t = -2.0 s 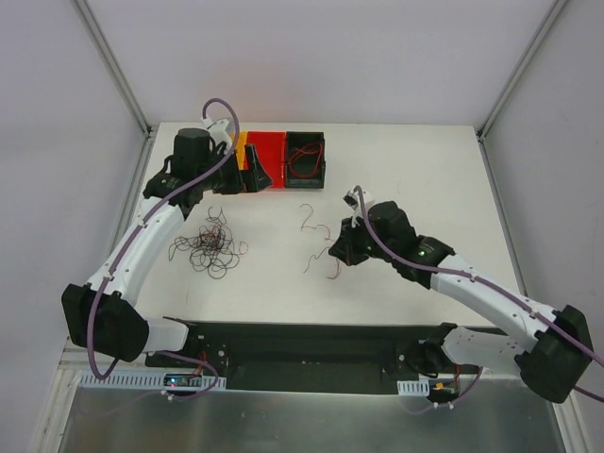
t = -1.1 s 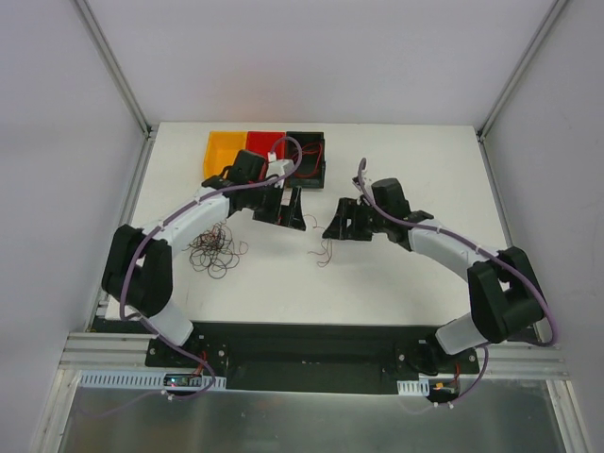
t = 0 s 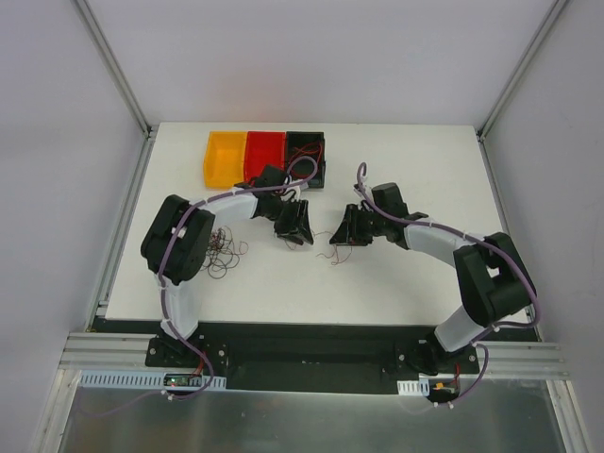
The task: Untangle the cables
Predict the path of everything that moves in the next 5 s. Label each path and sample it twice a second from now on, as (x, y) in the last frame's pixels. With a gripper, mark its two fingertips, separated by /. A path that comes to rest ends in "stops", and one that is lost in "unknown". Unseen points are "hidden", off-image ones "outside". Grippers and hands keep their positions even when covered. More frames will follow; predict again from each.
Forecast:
thin red cable: (325, 247) (324, 256) (321, 258) (321, 258) (321, 258) (319, 258) (304, 267) (313, 274) (324, 241) (310, 180) (304, 161)
robot's left gripper: (305, 242)/(314, 241) (297, 233)/(319, 231) (278, 217)/(301, 216) (277, 224)/(291, 223) (279, 241)/(283, 241) (283, 253)/(284, 253) (290, 252)/(291, 252) (282, 252)/(286, 251) (247, 191)/(263, 187) (230, 187)/(250, 186) (222, 187)/(241, 185)
robot's right gripper: (331, 241)/(336, 242) (331, 248)/(351, 250) (341, 247)/(368, 250) (329, 249)/(356, 254) (333, 247)/(355, 250) (311, 252)/(333, 250) (301, 256)/(318, 251) (311, 256)/(319, 253) (321, 241)/(321, 241) (298, 141)/(298, 141) (294, 128)/(294, 128)

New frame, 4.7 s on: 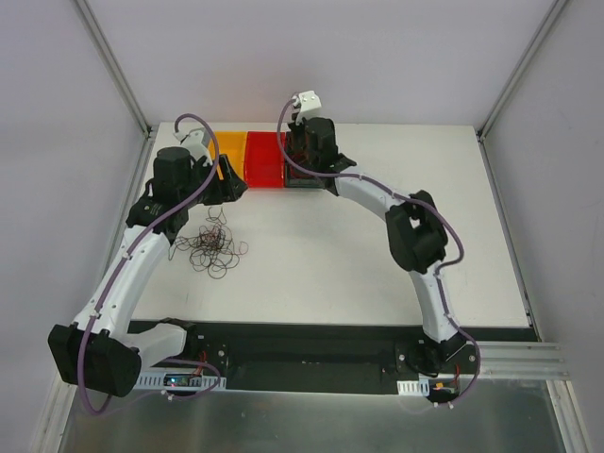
thin red cable: (219, 242) (219, 242) (219, 242) (219, 242) (219, 242) (219, 242) (219, 242) (219, 242) (219, 242) (220, 242) (254, 239)
thin dark brown cable: (211, 238) (211, 238) (211, 238) (211, 238) (211, 238) (211, 238) (211, 238) (211, 238) (211, 238) (211, 238) (224, 237)
robot's left gripper: (226, 186)/(245, 184) (222, 187)/(240, 184) (220, 187)/(238, 183) (220, 187)/(237, 183) (221, 188)/(238, 185) (220, 187)/(238, 183) (219, 187)/(236, 183) (213, 191)/(235, 185) (205, 237)/(226, 219) (210, 248)/(231, 230) (211, 252)/(231, 232)
robot's right gripper: (294, 125)/(294, 125) (297, 138)/(297, 138) (300, 155)/(300, 155) (299, 155)/(299, 155) (295, 161)/(296, 161) (296, 162)/(300, 163) (297, 162)/(310, 164) (299, 152)/(317, 152) (236, 235)/(249, 228) (240, 247)/(251, 240) (249, 247)/(249, 247)

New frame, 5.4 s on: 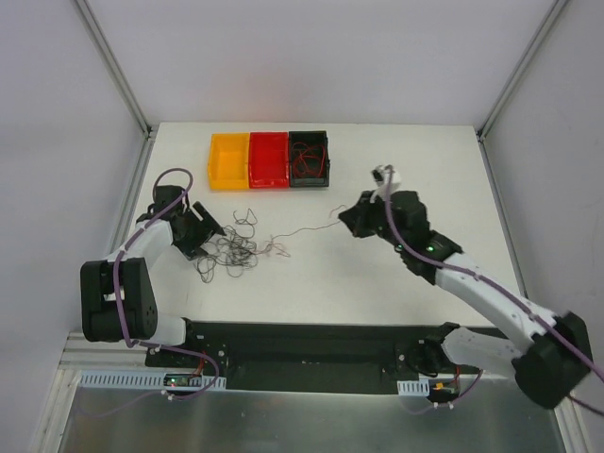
thin red cable: (293, 235) (367, 226) (369, 218) (360, 195) (347, 168) (323, 149) (313, 145) (309, 154) (306, 160) stops
thin dark brown cable: (240, 237) (321, 245) (329, 246) (328, 244) stops
tangled black cables: (229, 254) (332, 257) (338, 259) (336, 259) stops
robot's left gripper: (207, 251)/(224, 233) (223, 244)/(245, 230) (315, 233)/(337, 236) (305, 250)/(320, 248) (258, 226)/(285, 227) (236, 159)/(271, 166) (223, 173)/(259, 181) (218, 170)/(255, 178) (222, 173)/(258, 180) (240, 180)/(271, 187) (294, 221)/(316, 230)
robot's right gripper: (339, 216)/(339, 216) (379, 213)/(379, 213) (379, 204)/(379, 204) (412, 113)/(412, 113) (363, 140)/(363, 140) (342, 125)/(342, 125) (327, 111)/(327, 111) (314, 148)/(314, 148) (301, 163)/(306, 162) (320, 160)/(338, 157) (344, 257)/(367, 254)

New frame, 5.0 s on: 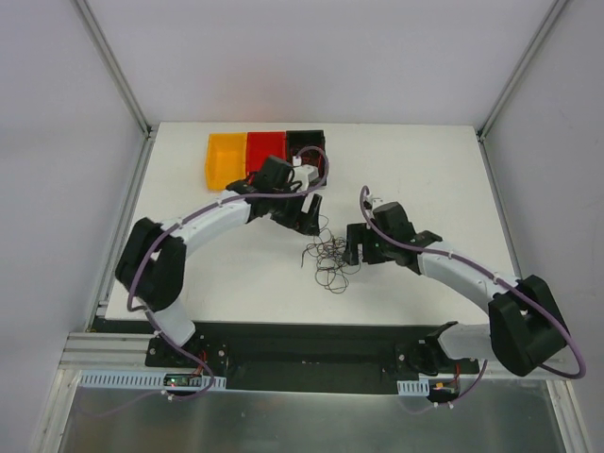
thin dark brown cable: (326, 242) (326, 242) (325, 236) (284, 224) (236, 211) (164, 223) (261, 214) (294, 228) (311, 245) (317, 250) (314, 250)
tangled black cables: (333, 259) (333, 259) (337, 259) (363, 258) (392, 257) (399, 256) stops
robot's left gripper: (297, 222)/(318, 231) (313, 215)/(332, 222) (319, 211)/(320, 211) (226, 150)/(228, 150) (169, 142)/(171, 142) (183, 150)/(184, 150) (225, 148)/(226, 148) (239, 181)/(240, 182) (308, 204)/(309, 205) (325, 223)/(334, 226) (299, 223)/(329, 235)
robot's right gripper: (344, 257)/(367, 255) (337, 248)/(357, 250) (343, 252)/(352, 253) (387, 251)/(392, 252) (414, 252)/(420, 255) (413, 252)/(419, 256) (411, 252)/(418, 256) (408, 232)/(430, 242) (382, 233)/(405, 237) (381, 237)/(403, 242) (377, 237)/(400, 240)

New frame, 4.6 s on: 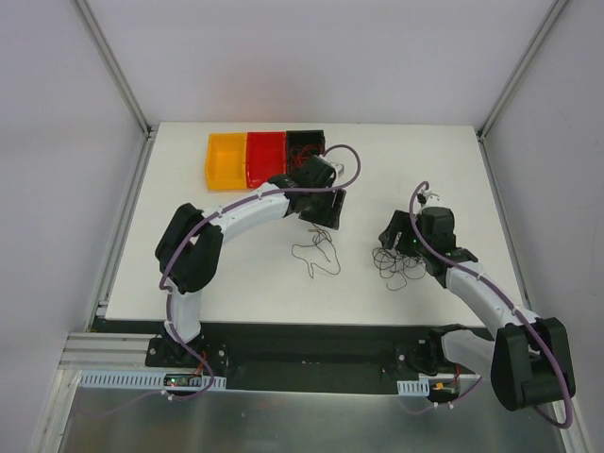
thin dark brown cable: (317, 251) (313, 250) (312, 250) (311, 249) (308, 249) (299, 250) (293, 255) (290, 237) (286, 211) (270, 170) (267, 167)
robot's left gripper: (321, 222)/(338, 227) (296, 217)/(326, 229) (261, 226)/(291, 233) (243, 224)/(273, 233) (240, 207)/(271, 219) (249, 239)/(276, 250) (276, 233)/(297, 245) (301, 237)/(304, 238) (287, 192)/(288, 192) (268, 136)/(269, 137) (267, 155)/(268, 155)
robot's right gripper: (381, 236)/(403, 241) (375, 236)/(400, 237) (321, 227)/(343, 224) (297, 232)/(322, 228) (312, 236)/(320, 234) (299, 235)/(299, 235) (288, 236)/(288, 236) (290, 227)/(290, 227) (341, 208)/(355, 210) (370, 222)/(389, 224) (373, 220)/(391, 221)

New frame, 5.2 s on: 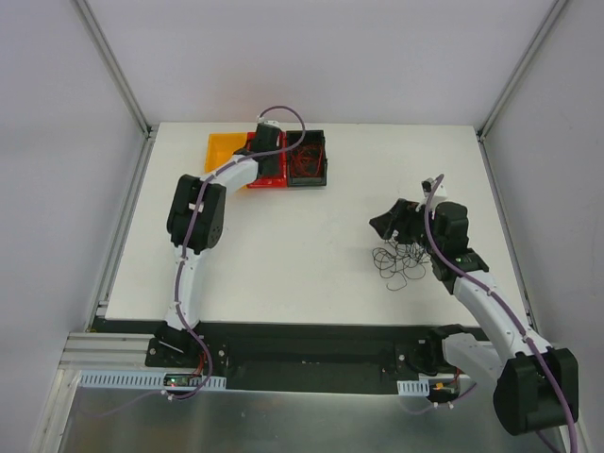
tangled black cables: (398, 258) (398, 258) (398, 258) (387, 252) (360, 250) (361, 251) (357, 255) (345, 261) stops
robot's left gripper: (268, 169)/(269, 169) (260, 173)/(271, 171) (246, 157)/(272, 152) (274, 195)/(297, 197) (297, 204)/(314, 211) (310, 221)/(326, 231) (311, 223)/(330, 234) (311, 225)/(331, 233) (319, 247)/(331, 246) (329, 252)/(338, 249) (332, 255)/(340, 252)
robot's right gripper: (372, 220)/(390, 222) (371, 221)/(389, 223) (387, 226)/(409, 236) (401, 256)/(412, 264) (339, 274)/(342, 274) (370, 250)/(393, 253) (341, 275)/(345, 274) (347, 255)/(356, 256) (348, 265)/(356, 266) stops

